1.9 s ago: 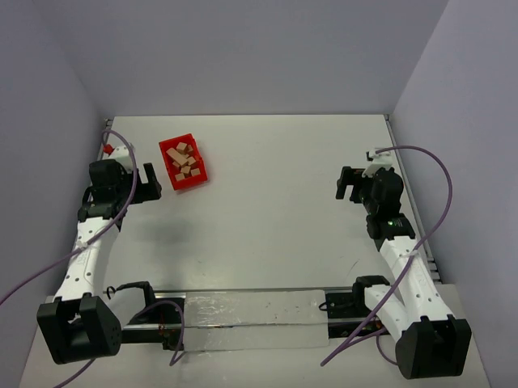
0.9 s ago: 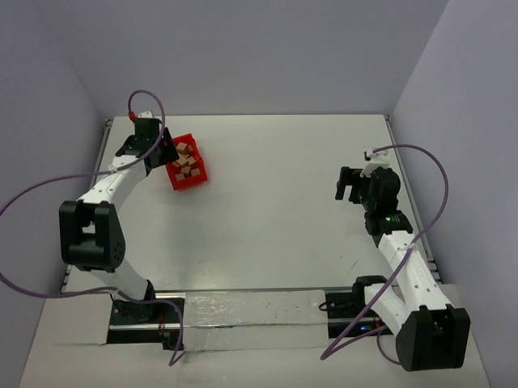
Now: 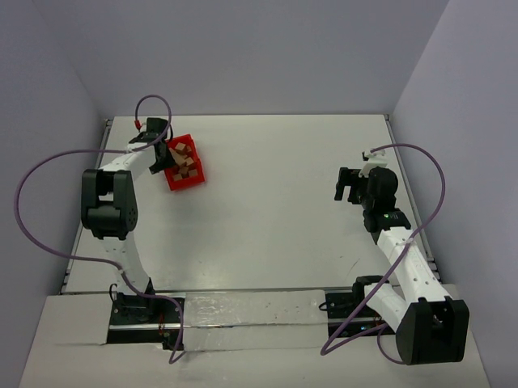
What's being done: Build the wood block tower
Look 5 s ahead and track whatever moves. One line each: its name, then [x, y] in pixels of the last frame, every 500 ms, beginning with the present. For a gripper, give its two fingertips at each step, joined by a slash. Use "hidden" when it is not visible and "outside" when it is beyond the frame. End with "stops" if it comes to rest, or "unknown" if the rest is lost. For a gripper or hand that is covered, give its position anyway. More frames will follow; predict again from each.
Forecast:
red plastic bin: [181, 162] [178, 164] [185, 166] [201, 191] [209, 202] [219, 204] [219, 203] [220, 201] [213, 198] [208, 195] [209, 191]
wooden cube: [177, 178] [173, 178] [175, 179] hidden hidden hidden hidden hidden hidden hidden [220, 215]
wooden cube: [193, 173] [189, 172] [193, 179] hidden hidden hidden hidden hidden hidden [219, 266] [219, 266]
robot's left gripper: [158, 171]/[167, 167] [164, 170]/[165, 169] [164, 166]/[165, 166] [184, 188]/[185, 189] [199, 194]/[200, 195] [216, 194]/[216, 195] [218, 193]/[217, 193] [220, 191]/[220, 192] [213, 187]/[212, 188] [211, 185]/[211, 186] [211, 179]/[211, 180]

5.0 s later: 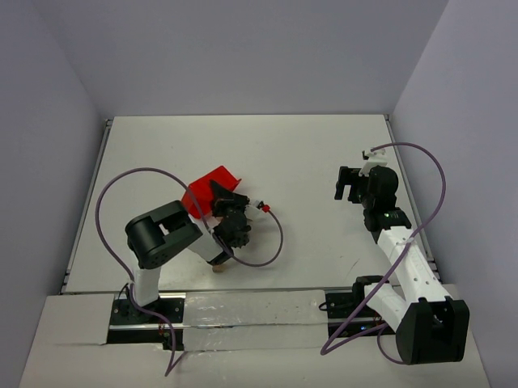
red plastic bin: [210, 192] [198, 178] [198, 155] [157, 168] [147, 161] [137, 153] [132, 150] stops
robot's left gripper: [211, 180]/[211, 181] [194, 165]/[194, 166] [187, 150]/[188, 151] [138, 170]/[139, 170] [117, 151]/[119, 151] [119, 152]/[120, 151] [119, 155]/[121, 155] [106, 143]/[124, 142] [101, 120]/[125, 123] [198, 195]/[208, 207] [222, 223]/[230, 237]

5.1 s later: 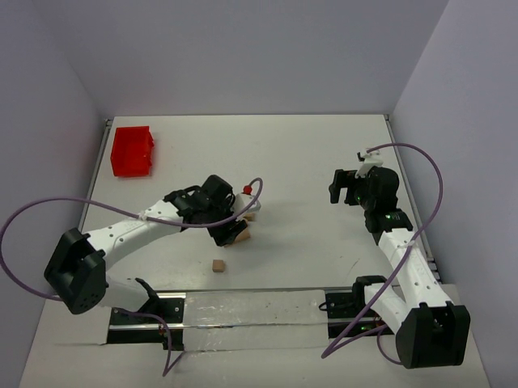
long wooden block: [236, 238] [236, 238] [236, 238] [237, 238] [239, 240] [240, 242] [240, 242] [242, 244] [248, 252] [223, 284] [229, 267]
robot's left gripper: [226, 227]/[233, 241] [230, 229]/[237, 242] [232, 225]/[238, 237] [235, 227]/[240, 238] [237, 229]/[242, 240] [236, 231]/[241, 242] [238, 234]/[242, 247] [238, 242]/[241, 249] [245, 243]/[246, 251] [217, 286]/[215, 294] [226, 272]/[224, 280]

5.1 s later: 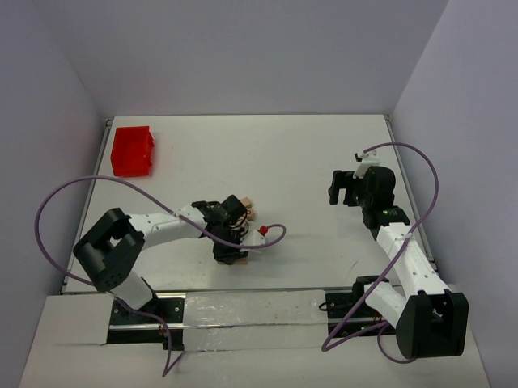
long wooden block: [233, 259] [235, 226] [237, 221] [240, 222] [243, 225] stops
wooden cube: [241, 222] hidden hidden hidden hidden hidden [238, 203] stops
robot's left gripper: [232, 255]/[231, 263] [234, 222]/[234, 229] [231, 212]/[232, 219] [238, 221]/[239, 229] [242, 222]/[242, 230] [241, 216]/[242, 234] [243, 177]/[249, 204] [201, 190]/[205, 207] [198, 189]/[201, 201] [211, 188]/[214, 202] [219, 183]/[222, 203]

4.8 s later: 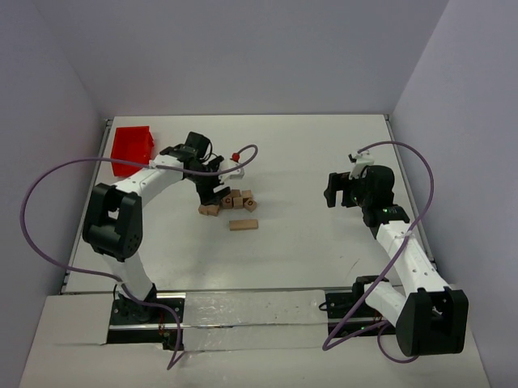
wooden cube: [204, 209] [204, 209] [204, 209] [204, 209] hidden [203, 209] [203, 207] [203, 205] [224, 211] [238, 217] [242, 219]
robot's left gripper: [215, 184]/[219, 204] [219, 187]/[221, 203] [206, 197]/[206, 212] [202, 203]/[202, 218] [204, 201]/[203, 216] [205, 199]/[204, 214] [205, 204]/[204, 213] [202, 208]/[202, 214] [223, 202]/[224, 209] [237, 211]/[238, 218] [242, 216]/[243, 223]

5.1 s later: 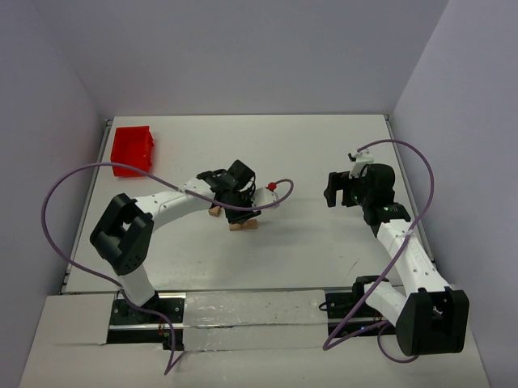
robot's left gripper: [242, 215]/[243, 222] [243, 214]/[244, 221] [243, 215]/[244, 222] [242, 216]/[243, 223] [242, 212]/[244, 227] [243, 196]/[247, 222] [207, 171]/[222, 192] [190, 188]/[207, 199] [200, 202]/[216, 212] [207, 205]/[219, 213] [212, 206]/[220, 211]

